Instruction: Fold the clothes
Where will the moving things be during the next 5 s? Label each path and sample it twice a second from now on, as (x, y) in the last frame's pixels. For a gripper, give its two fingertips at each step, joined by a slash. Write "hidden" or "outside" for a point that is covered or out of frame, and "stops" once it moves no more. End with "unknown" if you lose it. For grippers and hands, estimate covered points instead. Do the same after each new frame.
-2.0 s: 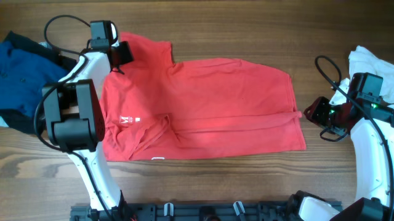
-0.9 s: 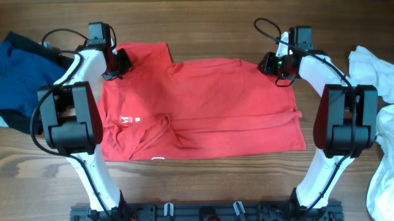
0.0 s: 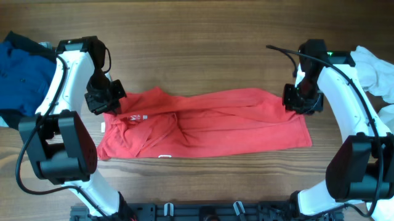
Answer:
robot's left gripper: (120, 115)/(120, 115) (115, 111)/(115, 111) (115, 111)/(115, 111) (115, 112)/(115, 112) (115, 112)/(115, 112) (115, 112)/(115, 112) (115, 111)/(115, 111) (109, 79)/(109, 79) (105, 74)/(116, 69) (115, 88)/(126, 85) (124, 97)/(125, 97)
robot's right gripper: (288, 110)/(296, 111) (274, 98)/(282, 100) (278, 97)/(278, 97) (294, 122)/(301, 123) (287, 136)/(299, 138) (281, 131)/(292, 132) (287, 129)/(291, 129) (307, 73)/(307, 73) (294, 108)/(308, 110) stops

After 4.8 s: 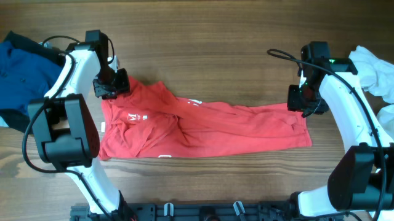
robot's left gripper: (119, 97)/(130, 94) (124, 95)/(124, 95) (123, 92)/(123, 92) (123, 92)/(123, 92) (123, 80)/(123, 80) (119, 69)/(119, 69) (111, 112)/(111, 112) (113, 135)/(113, 135) (110, 124)/(117, 121) (149, 97)/(162, 91) (156, 101)/(168, 94)
robot's right gripper: (293, 109)/(307, 110) (293, 111)/(307, 113) (283, 119)/(300, 121) (283, 118)/(296, 120) (298, 91)/(298, 92) (311, 63)/(311, 63) (306, 98)/(307, 98) (300, 121)/(306, 121) (295, 124)/(308, 125) (292, 122)/(306, 123) (292, 122)/(306, 123)

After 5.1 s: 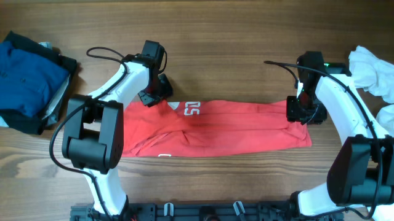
robot's left gripper: (158, 102)/(169, 97) (158, 107)/(158, 107) (175, 123)/(175, 123) (186, 115)/(187, 115) (180, 125)/(191, 123) (124, 108)/(145, 100) (128, 122)/(146, 115) (130, 131)/(147, 123) (130, 130)/(146, 123) (124, 125)/(142, 117) (124, 127)/(142, 119)
robot's right gripper: (292, 122)/(306, 123) (292, 122)/(306, 123) (292, 121)/(306, 122) (292, 121)/(306, 122) (292, 121)/(306, 123) (288, 120)/(303, 123) (300, 116)/(323, 125) (293, 120)/(315, 125) (298, 122)/(299, 123) (307, 108)/(307, 108) (252, 110)/(252, 110)

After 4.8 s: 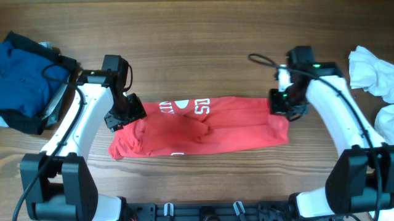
red t-shirt: (199, 126) (196, 127) (192, 127) (189, 127) (189, 127) (189, 127) (189, 127) (189, 127) (189, 127) (188, 128) (175, 128)
robot's left gripper: (124, 127)/(141, 119) (124, 127)/(142, 119) (124, 127)/(142, 118) (124, 127)/(142, 118) (124, 127)/(142, 118) (124, 127)/(142, 118) (124, 127)/(142, 118) (123, 127)/(142, 118) (116, 126)/(141, 118) (124, 130)/(143, 125) (108, 125)/(111, 124)
robot's right gripper: (274, 112)/(275, 112) (238, 115)/(239, 115) (231, 115)/(231, 115) (228, 117)/(230, 117) (227, 124)/(240, 122) (226, 134)/(237, 133) (228, 136)/(231, 136) (206, 148)/(213, 145) (229, 118)/(248, 115) (234, 121)/(253, 119) (235, 122)/(254, 120)

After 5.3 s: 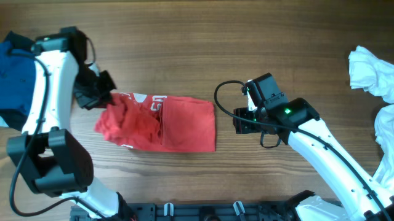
red t-shirt: (159, 123) (182, 125) (181, 125) (181, 125) (181, 125) (183, 126) (183, 127) (184, 127) (183, 131) (183, 132) (182, 137)
robot's left gripper: (112, 106)/(113, 105) (176, 106)/(178, 105) (183, 111)/(197, 108) (133, 89)/(148, 83) (150, 124)/(165, 118) (151, 132)/(165, 126) (150, 132)/(165, 127) (150, 132)/(165, 127) (148, 138)/(162, 133) (146, 139)/(161, 133) (143, 146)/(158, 141)
robot's right gripper: (235, 122)/(254, 120) (235, 123)/(255, 121) (236, 125)/(255, 123) (198, 119)/(206, 113) (176, 137)/(185, 132) (218, 138)/(227, 138) (184, 146)/(192, 141) (200, 146)/(200, 146) (230, 136)/(234, 136) (193, 133)/(195, 132) (239, 130)/(239, 130)

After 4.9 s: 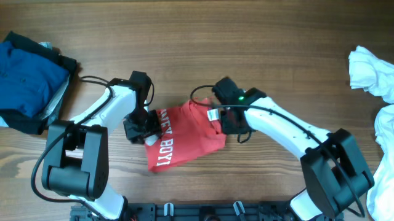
red t-shirt: (183, 135) (175, 144) (171, 145) (172, 145) (172, 145) (176, 147) (169, 131) (104, 65) (41, 64) (27, 76) (24, 78)
robot's left gripper: (145, 143)/(159, 137) (134, 133)/(154, 126) (137, 136)/(150, 131) (140, 153)/(149, 150) (133, 119)/(151, 112) (162, 125)/(175, 122) (171, 124)/(172, 124) (85, 50)/(86, 50) (2, 51)/(3, 50) outside (42, 53)/(60, 43)
robot's right gripper: (233, 129)/(234, 129) (217, 138)/(219, 138) (208, 155)/(210, 155) (204, 130)/(207, 130) (227, 123)/(231, 123) (230, 112)/(237, 111) (241, 112)/(248, 112) (266, 108)/(275, 108) (264, 108)/(273, 108) (264, 110)/(272, 110) (245, 103)/(276, 105)

